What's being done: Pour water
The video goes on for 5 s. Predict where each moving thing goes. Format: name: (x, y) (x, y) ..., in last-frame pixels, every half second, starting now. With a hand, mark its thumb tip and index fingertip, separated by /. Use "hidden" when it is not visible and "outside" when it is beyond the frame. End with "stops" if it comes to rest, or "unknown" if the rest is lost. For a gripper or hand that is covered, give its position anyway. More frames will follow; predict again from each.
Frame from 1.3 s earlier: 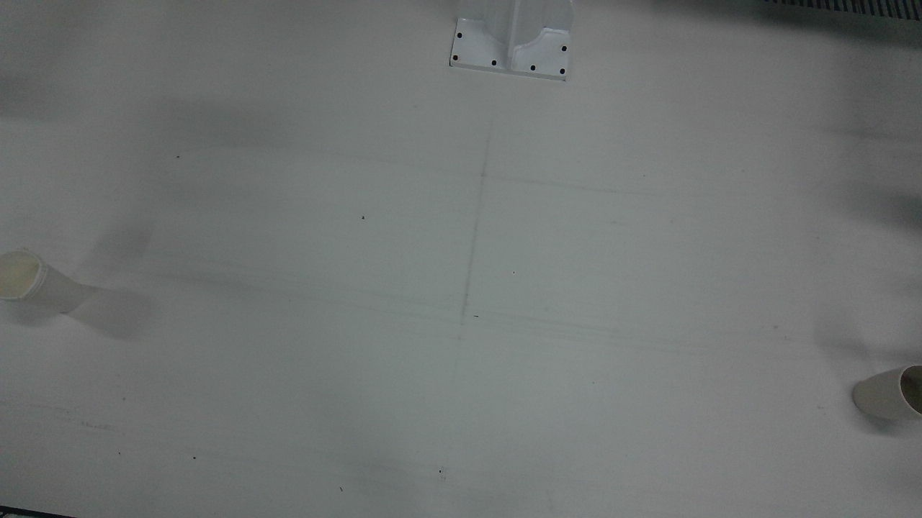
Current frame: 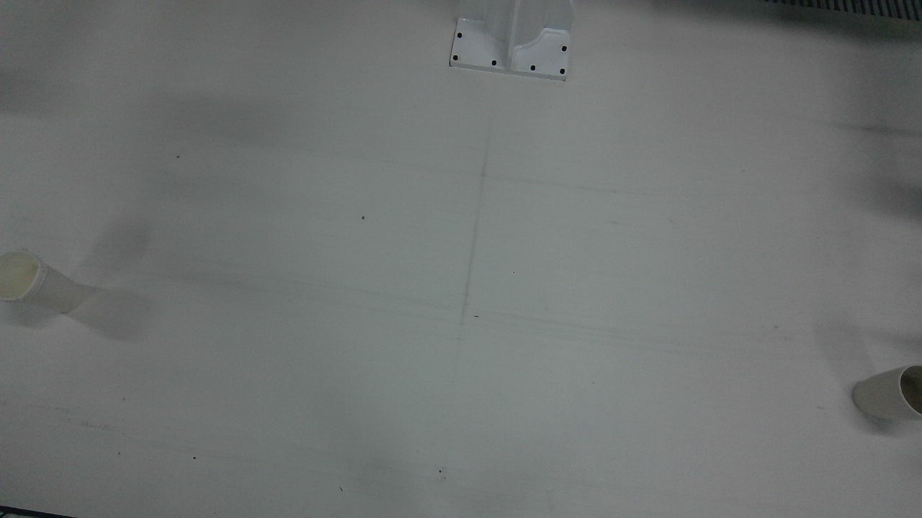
right robot hand: outside outside outside outside outside outside (889, 353)/(915, 427) (877, 356)/(892, 416) (871, 360)/(882, 414) (870, 366)/(885, 418) (864, 366)/(880, 421)

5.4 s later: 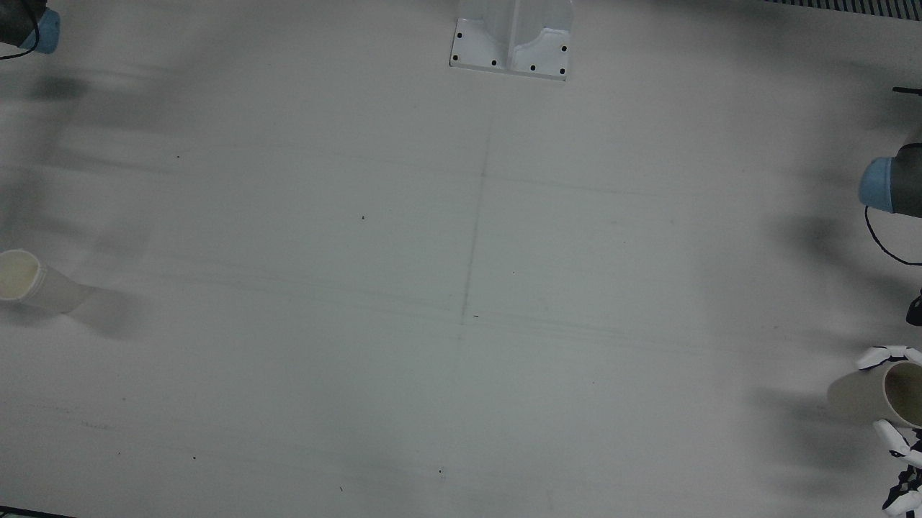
white paper cup with pale interior: (40, 283) (40, 283) (40, 282) (41, 277) (41, 272) (42, 269) hidden hidden hidden hidden (192, 150)
off-white paper cup with darker interior: (883, 394) (889, 394) (894, 393) (897, 390) (900, 387) (875, 381) (810, 369) (745, 357) (650, 319) (528, 257) (420, 206)
left robot hand: outside outside outside outside outside (76, 260)/(48, 301) outside outside outside outside (221, 189)/(190, 185)
right robot hand: (859, 366)/(874, 423) (867, 366)/(888, 424) (874, 365)/(899, 424) (878, 362)/(903, 421) (882, 359)/(908, 418) (856, 351)/(879, 410) (789, 338)/(802, 395) (721, 324)/(726, 380) (634, 286)/(625, 339) (529, 226)/(500, 274) (437, 175)/(391, 220)

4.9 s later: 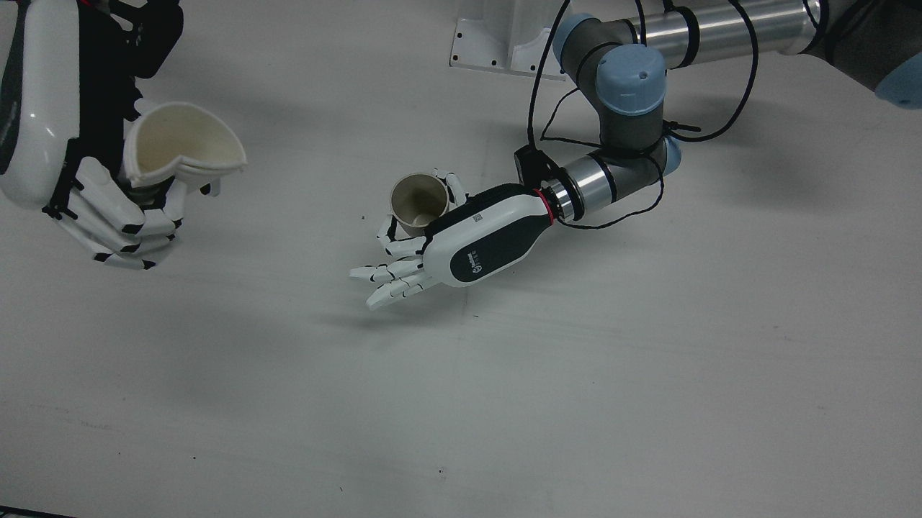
white paper cup with pale interior: (182, 148) (272, 166) (334, 178) hidden hidden hidden hidden hidden hidden hidden hidden
off-white paper cup with darker interior: (419, 203) (428, 226) (473, 257) (598, 305) (701, 329) (790, 338) (879, 347) (901, 356) (897, 365) (890, 372) (844, 369)
left robot hand: (213, 191)/(180, 183) (282, 168)/(271, 199) (329, 152)/(333, 210) outside outside outside outside outside outside outside outside
right robot hand: (436, 173)/(390, 217) (440, 190)/(394, 241) (475, 218)/(437, 274) (579, 271)/(567, 326) (675, 297)/(679, 351) (768, 308)/(779, 361) (860, 319)/(879, 370) (879, 331)/(900, 379) (870, 342)/(892, 389) (859, 352)/(881, 396) (813, 346)/(832, 388)

